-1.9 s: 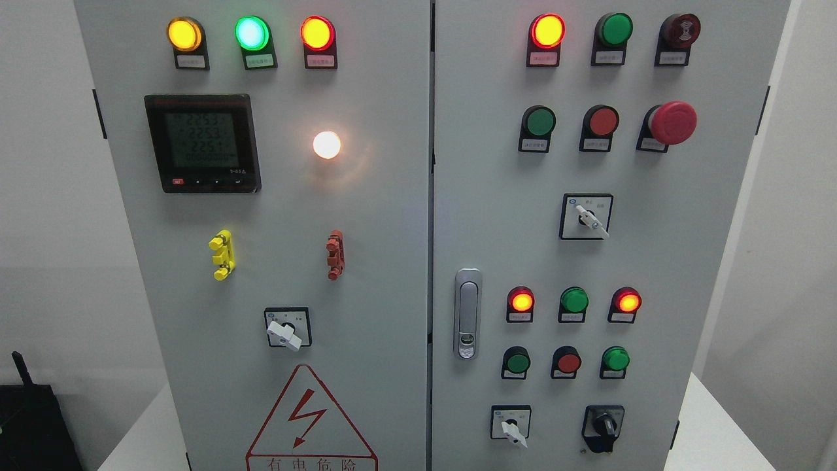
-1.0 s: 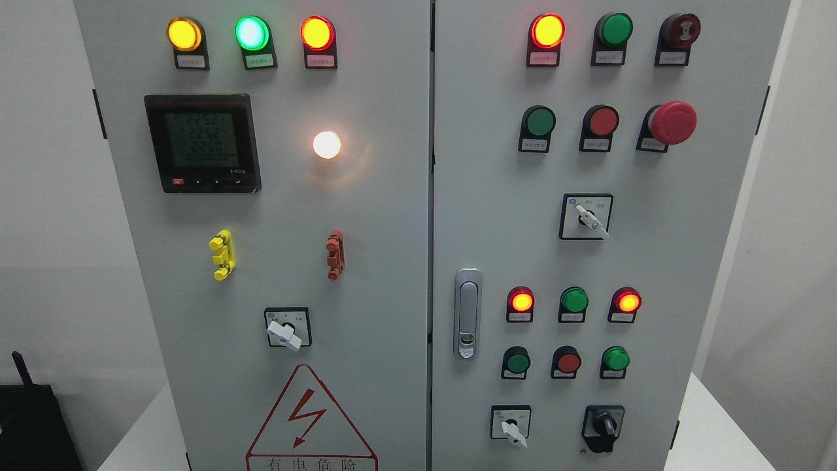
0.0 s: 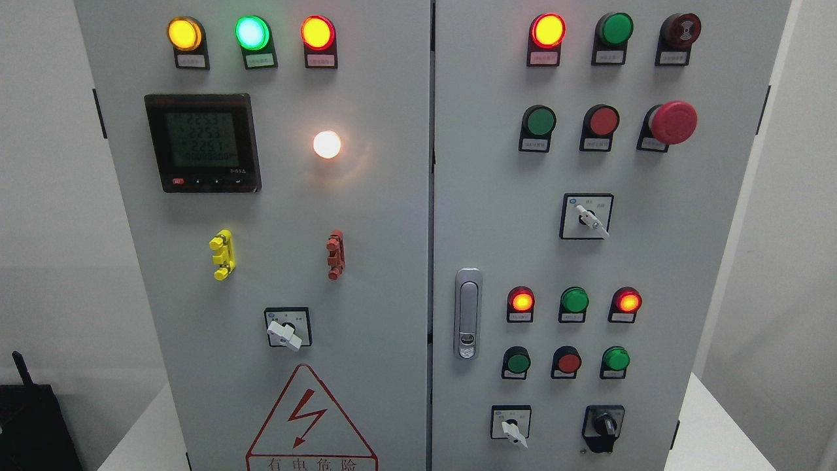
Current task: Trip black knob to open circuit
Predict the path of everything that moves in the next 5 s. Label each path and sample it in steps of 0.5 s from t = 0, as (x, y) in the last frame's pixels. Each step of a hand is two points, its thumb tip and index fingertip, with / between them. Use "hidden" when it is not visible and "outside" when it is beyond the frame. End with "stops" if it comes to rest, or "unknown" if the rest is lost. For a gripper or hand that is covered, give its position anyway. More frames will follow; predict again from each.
robot hand: outside outside (625, 470)/(630, 467) (623, 470)/(628, 457) (620, 470)/(624, 453) (616, 470)/(620, 450) (612, 470)/(616, 446) stops

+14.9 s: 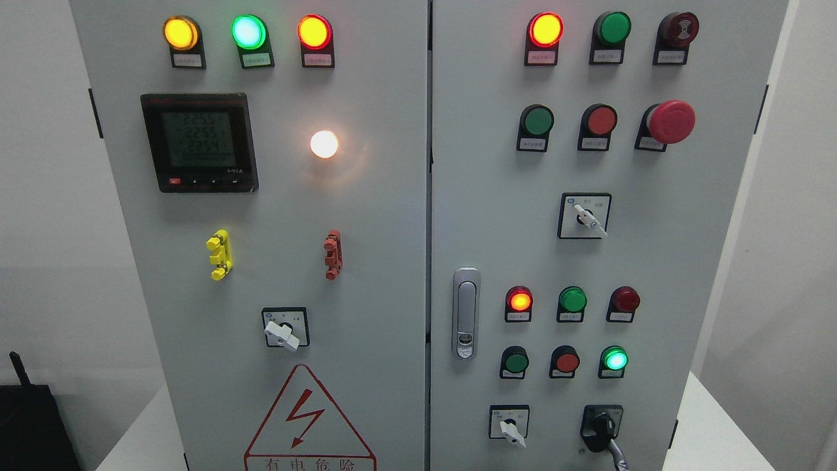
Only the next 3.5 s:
robot hand: (607, 470)/(611, 442) (611, 470)/(615, 438) (613, 470)/(617, 440) (616, 470)/(620, 442) (624, 470)/(628, 462) outside outside outside

